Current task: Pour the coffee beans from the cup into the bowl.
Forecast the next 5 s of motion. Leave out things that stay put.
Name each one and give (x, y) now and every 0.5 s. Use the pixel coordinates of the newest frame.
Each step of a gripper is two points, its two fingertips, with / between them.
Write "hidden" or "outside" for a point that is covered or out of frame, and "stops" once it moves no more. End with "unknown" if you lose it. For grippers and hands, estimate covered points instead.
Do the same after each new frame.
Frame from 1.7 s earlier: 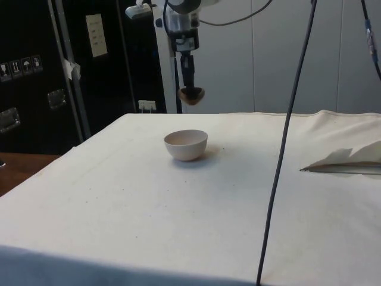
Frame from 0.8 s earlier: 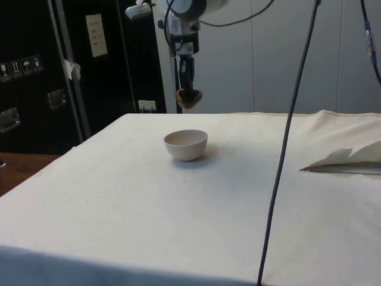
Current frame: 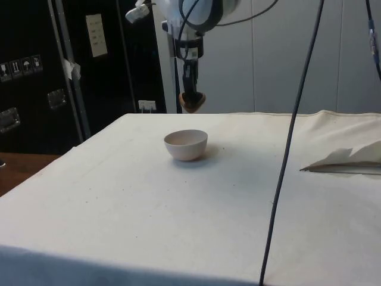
small brown wooden cup: (192, 101) (192, 101) (192, 102) (190, 104) (189, 105) (189, 105) (189, 105) (189, 102) (190, 96) (190, 90) (191, 86)
black two-finger gripper: (191, 104)/(192, 100) (191, 104)/(192, 99) (191, 104)/(191, 100) (189, 106)/(190, 102) (189, 107)/(189, 103) (189, 107)/(190, 103) (189, 106)/(190, 102) (189, 102)/(190, 98) (189, 97)/(190, 92) (190, 91)/(191, 86) (190, 86)/(191, 81)

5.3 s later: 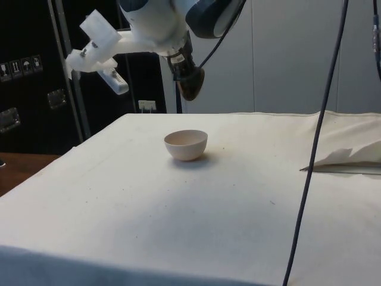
small brown wooden cup: (191, 83) (190, 79) (186, 78) (183, 76) (182, 74) (180, 71) (181, 70) (182, 68) hidden hidden hidden
black two-finger gripper: (190, 83)/(192, 79) (190, 80)/(191, 75) (186, 78)/(187, 73) (183, 76)/(185, 71) (182, 74)/(184, 68) (180, 71)/(182, 66) (181, 69)/(183, 64) (182, 67)/(183, 62) (180, 63)/(182, 58) (180, 58)/(181, 53) (180, 55)/(181, 50)

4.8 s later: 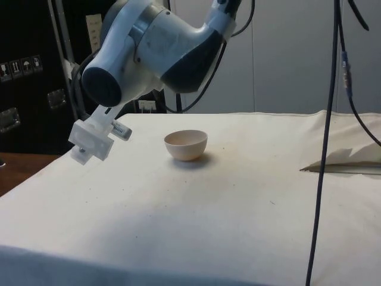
black two-finger gripper: (180, 55)/(181, 50) (180, 55)/(181, 50) (180, 55)/(181, 50) (180, 51)/(181, 45) (180, 43)/(180, 37) (179, 39)/(179, 34) (179, 39)/(180, 33) (179, 39)/(179, 33) (178, 39)/(179, 33) (177, 41)/(178, 35) (177, 44)/(179, 39)

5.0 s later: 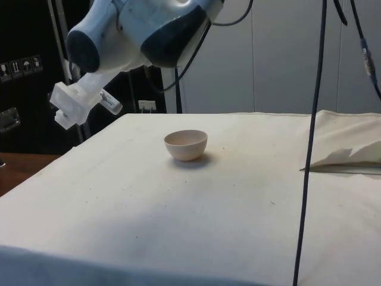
small brown wooden cup: hidden (180, 48) (182, 50) (182, 53) (183, 57) (184, 61) (185, 65) (186, 69) (187, 74) (182, 82) (171, 95)
black two-finger gripper: (177, 44)/(179, 39) (179, 47)/(181, 42) (180, 49)/(182, 44) (181, 53)/(183, 47) (182, 57)/(184, 52) (182, 61)/(185, 56) (183, 65)/(186, 60) (184, 70)/(187, 64) (186, 74)/(188, 69) (180, 83)/(183, 77) (169, 96)/(172, 91)

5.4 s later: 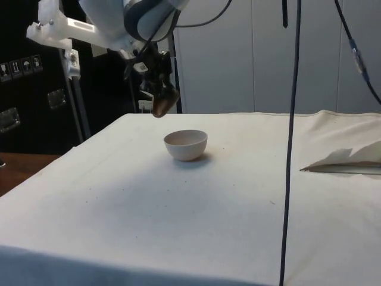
small brown wooden cup: (165, 102) (161, 110) (157, 116) (151, 124) (146, 132) (143, 139) (141, 148) (139, 157) (138, 162) stops
black two-finger gripper: (163, 104)/(166, 98) (159, 111)/(162, 105) (155, 117)/(158, 112) (150, 125)/(153, 120) (145, 133)/(148, 127) (141, 139)/(145, 134) (139, 147)/(144, 139) (137, 154)/(142, 145) (133, 156)/(142, 144) (128, 144)/(141, 130) (127, 132)/(140, 119)

